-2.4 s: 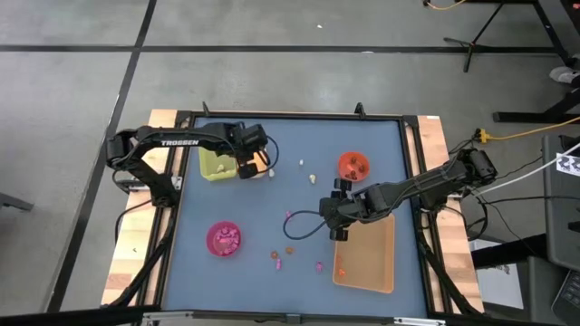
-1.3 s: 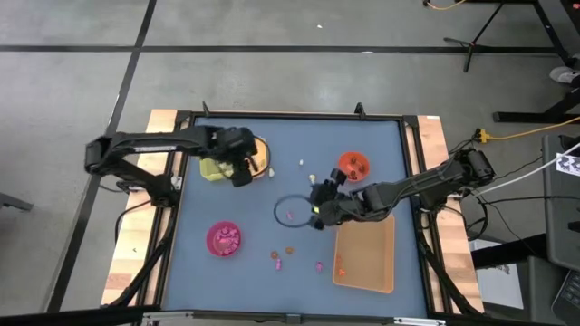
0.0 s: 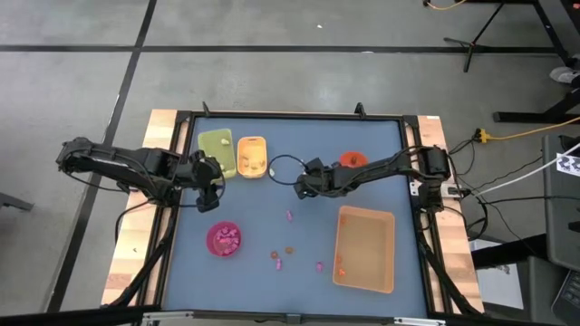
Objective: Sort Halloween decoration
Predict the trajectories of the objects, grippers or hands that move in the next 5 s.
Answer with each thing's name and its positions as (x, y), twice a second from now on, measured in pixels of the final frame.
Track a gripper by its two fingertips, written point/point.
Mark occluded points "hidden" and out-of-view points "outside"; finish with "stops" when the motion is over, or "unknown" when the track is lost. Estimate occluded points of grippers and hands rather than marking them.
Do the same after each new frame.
robot's right gripper: (307, 177)/(316, 173) (308, 179)/(317, 175) (310, 178)/(314, 177) (285, 174)/(289, 172) (252, 158)/(256, 156) (228, 154)/(232, 151) (225, 153)/(228, 151) (226, 158)/(229, 154) (225, 159)/(231, 154) (224, 164)/(228, 156) (248, 159)/(253, 150)

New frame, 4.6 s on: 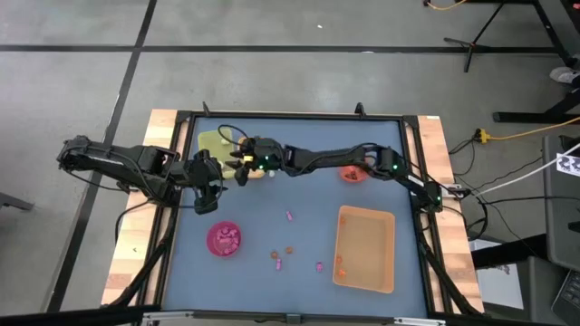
robot's right gripper: (226, 161)/(230, 154) (256, 161)/(261, 152) (272, 175)/(278, 166) (274, 188)/(279, 179) (269, 179)/(275, 171) (267, 174)/(274, 167) (267, 175)/(274, 169) stops

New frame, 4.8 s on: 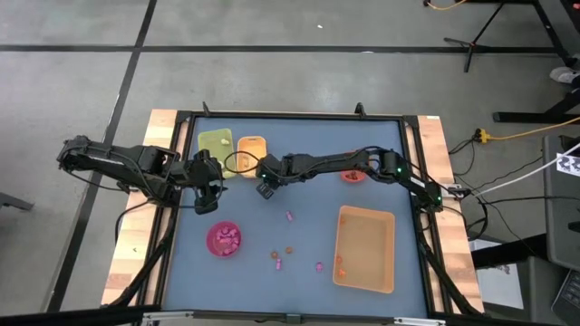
robot's left gripper: (226, 181)/(228, 189) (226, 181)/(228, 189) (227, 181)/(228, 189) (227, 181)/(228, 189) (227, 181)/(228, 189) (227, 181)/(228, 189) (239, 179)/(240, 187) (253, 178)/(254, 186) (287, 175)/(288, 184) (303, 157)/(305, 164) (314, 151)/(317, 158)
robot's right gripper: (270, 178)/(273, 175) (253, 169)/(257, 166) (223, 161)/(226, 157) (225, 157)/(228, 153) (225, 157)/(229, 153) (221, 164)/(227, 156) (235, 171)/(239, 160) (286, 163)/(293, 150) (324, 173)/(333, 159) (338, 177)/(346, 163) (357, 169)/(367, 158)

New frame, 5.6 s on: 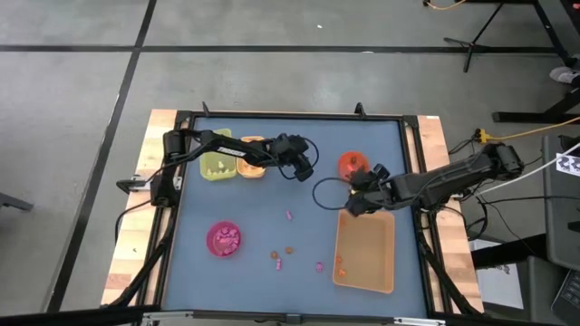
robot's left gripper: (305, 153)/(309, 159) (302, 159)/(306, 164) (300, 159)/(304, 164) (301, 160)/(303, 164) (301, 162)/(302, 163) (303, 161)/(304, 163) (296, 154)/(297, 156) (261, 153)/(262, 155) (251, 157)/(252, 159) (249, 154)/(251, 163) (264, 159)/(265, 168)

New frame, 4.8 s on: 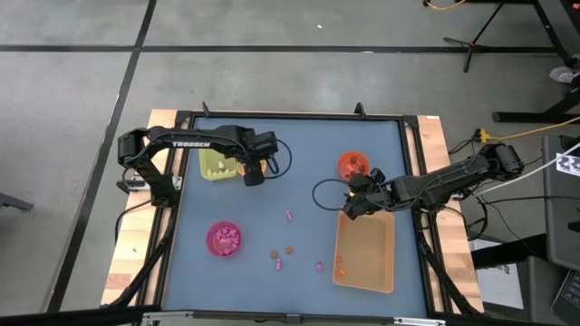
robot's left gripper: (256, 156)/(257, 165) (287, 182)/(286, 191) (295, 198)/(290, 208) (294, 205)/(290, 214) (295, 213)/(291, 222) (293, 215)/(289, 224) (292, 213)/(289, 220) (292, 214)/(290, 218) (292, 215)/(291, 217) (292, 214)/(291, 216) (263, 226)/(262, 229)

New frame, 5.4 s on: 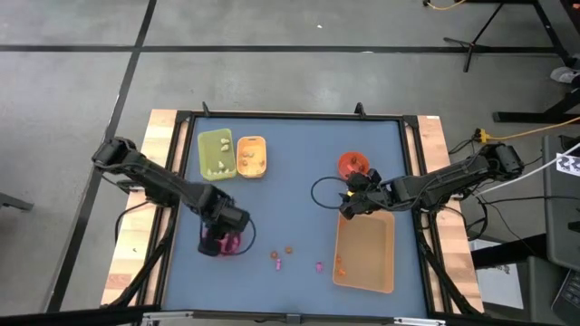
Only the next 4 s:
robot's left gripper: (224, 235)/(223, 237) (221, 231)/(219, 238) (219, 230)/(216, 239) (213, 222)/(211, 232) (219, 225)/(217, 235) stops
robot's right gripper: (339, 194)/(347, 185) (337, 196)/(345, 187) (321, 204)/(326, 195) (308, 205)/(309, 195) (276, 255)/(274, 239) (271, 269)/(270, 253) (282, 257)/(282, 242) stops

